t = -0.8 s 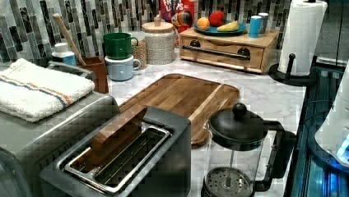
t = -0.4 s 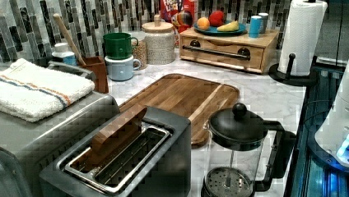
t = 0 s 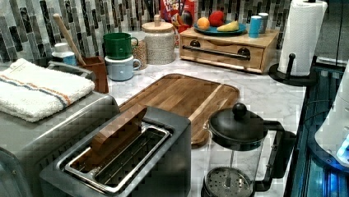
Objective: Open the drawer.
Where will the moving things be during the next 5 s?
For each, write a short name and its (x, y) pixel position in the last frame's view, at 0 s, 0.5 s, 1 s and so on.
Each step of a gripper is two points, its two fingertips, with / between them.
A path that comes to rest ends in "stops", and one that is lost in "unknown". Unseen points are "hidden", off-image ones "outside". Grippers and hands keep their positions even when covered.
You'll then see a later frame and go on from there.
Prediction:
robot gripper: (152, 18)/(176, 12) (162, 27)/(183, 20) (174, 35)/(191, 27) (186, 41)/(199, 32) (192, 41)/(203, 32) (189, 37)/(200, 28) (190, 47)/(199, 38) (192, 54)/(201, 45) (195, 59)/(205, 49) (199, 64)/(209, 53) (200, 67)/(210, 57)

